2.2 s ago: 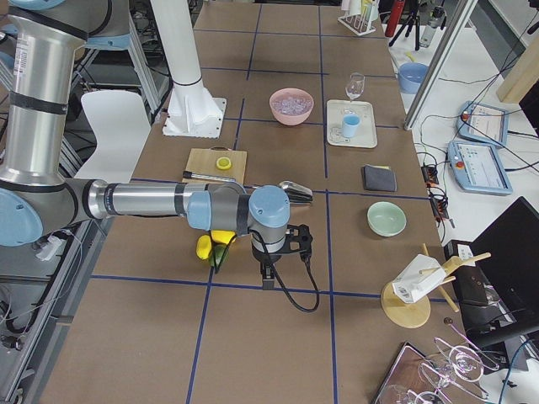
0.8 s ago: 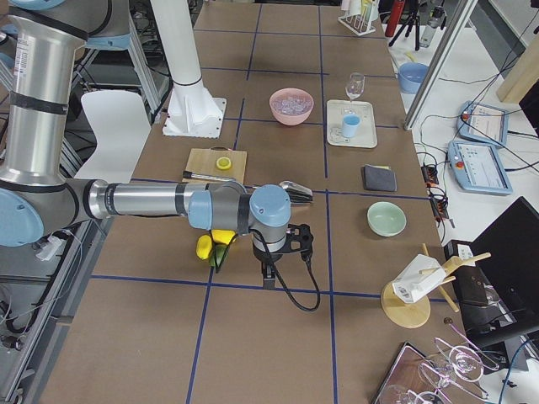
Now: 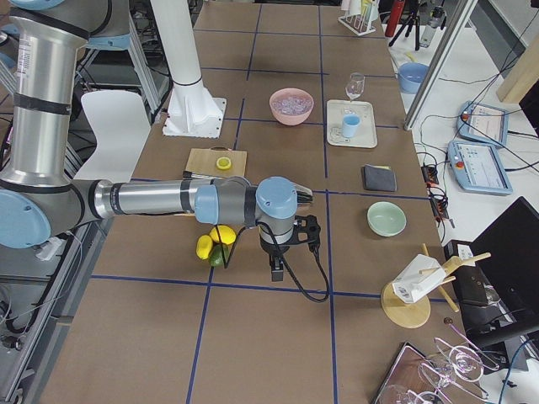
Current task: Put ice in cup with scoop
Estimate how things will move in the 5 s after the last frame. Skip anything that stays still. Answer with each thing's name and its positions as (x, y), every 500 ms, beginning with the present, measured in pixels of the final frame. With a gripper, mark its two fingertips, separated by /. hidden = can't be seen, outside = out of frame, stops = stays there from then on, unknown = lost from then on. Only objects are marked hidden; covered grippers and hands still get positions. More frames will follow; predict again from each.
robot's left gripper: outside outside (319, 7)/(310, 12) (316, 34)/(302, 36) (313, 58)/(297, 60) (304, 86)/(287, 86) (301, 94)/(284, 93) stops
robot's right gripper: (274, 246)/(276, 275) (275, 242)/(277, 271) (281, 230)/(284, 258) (282, 223)/(287, 250) (284, 211)/(290, 237) (285, 202)/(292, 226) (288, 191)/(292, 214) (282, 181)/(282, 202) (269, 174)/(268, 194) (260, 178)/(260, 196) (257, 183)/(256, 197)

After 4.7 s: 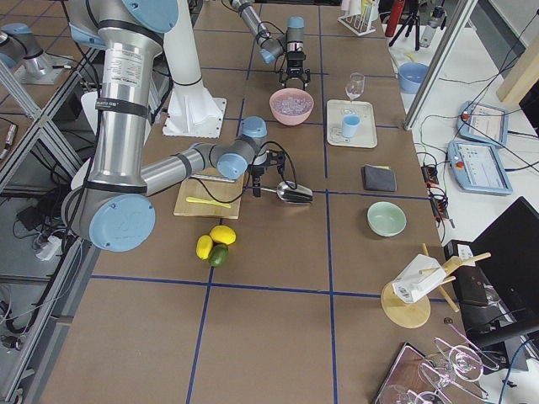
metal scoop: (290, 192) (290, 191) (290, 190) (290, 179) (291, 166) (289, 144) (287, 120) (284, 104) (281, 104) stops
robot's right gripper: (258, 180)/(258, 196) (255, 185)/(255, 197) (254, 190)/(254, 194) (255, 183)/(255, 187) (258, 171)/(261, 175) (267, 151)/(270, 154) (266, 122)/(270, 125) (259, 113)/(263, 115) (258, 108)/(262, 110) (260, 101)/(264, 103) (259, 98)/(264, 100)

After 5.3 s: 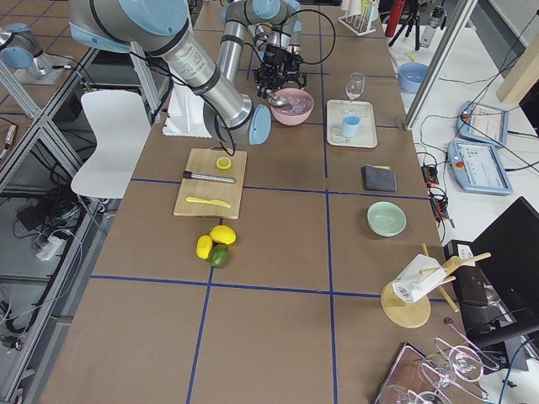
metal scoop: (278, 101) (277, 101) (278, 102) (281, 105) (283, 105) (286, 106) (286, 107) (286, 106) (287, 104) (286, 101) (290, 100)
robot's right gripper: (259, 98)/(263, 99) (259, 96)/(264, 97) (261, 102)/(265, 103) (265, 110)/(270, 111) (268, 117)/(272, 119) (268, 121)/(272, 123) (267, 124)/(271, 126) (266, 119)/(270, 121) (264, 112)/(268, 114) (264, 109)/(267, 112) (264, 105)/(267, 108)

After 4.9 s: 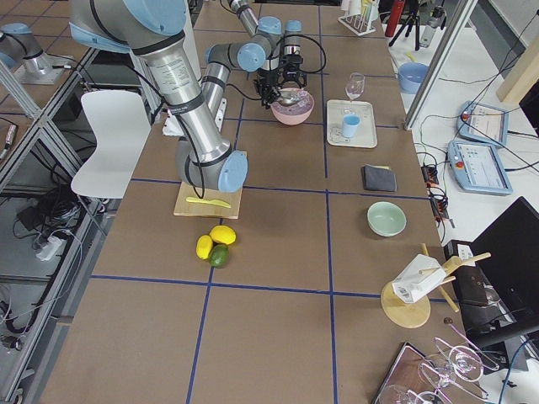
metal scoop: (286, 99) (301, 101) (316, 103) (331, 104) (333, 102) (334, 101) (334, 100) (330, 107) (324, 118) (313, 139) (302, 160)
robot's right gripper: (264, 106)/(267, 109) (267, 101)/(270, 104) (281, 104)/(284, 107) (302, 107)/(304, 110) (308, 102)/(311, 105) (309, 98)/(313, 100) (309, 98)/(313, 100) (306, 103)/(309, 105) (296, 118)/(299, 121) (284, 132)/(285, 135) (274, 152)/(274, 157)

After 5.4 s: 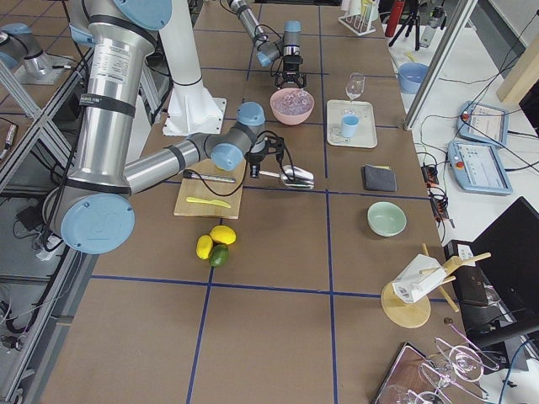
metal scoop: (292, 178) (286, 185) (281, 190) stops
robot's left gripper: (298, 98)/(281, 98) (298, 99)/(281, 99) (298, 99)/(281, 99) (298, 99)/(281, 99) (298, 99)/(281, 99) (298, 99)/(280, 99) (299, 98)/(282, 98) (308, 89)/(291, 90) (321, 70)/(306, 73) (330, 37)/(316, 41) (329, 3)/(321, 10)
robot's right gripper: (257, 172)/(257, 177) (249, 183)/(248, 187) (248, 186)/(247, 191) (246, 189)/(245, 193) (246, 181)/(244, 196) (250, 180)/(249, 197) (265, 188)/(269, 208) (268, 214)/(276, 237) (256, 244)/(260, 272) (254, 248)/(256, 277) (254, 248)/(256, 277)

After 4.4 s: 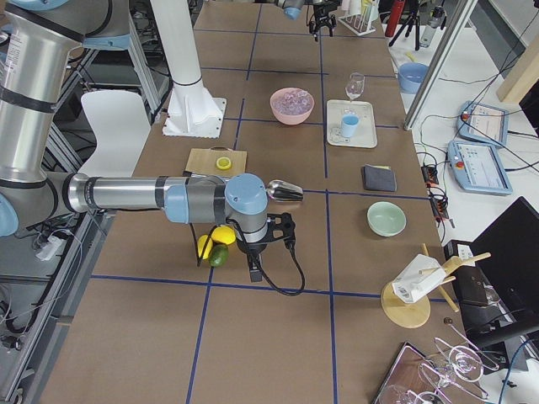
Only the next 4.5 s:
robot's left gripper: (330, 41)/(316, 45) (329, 6)/(321, 13) outside outside outside stops

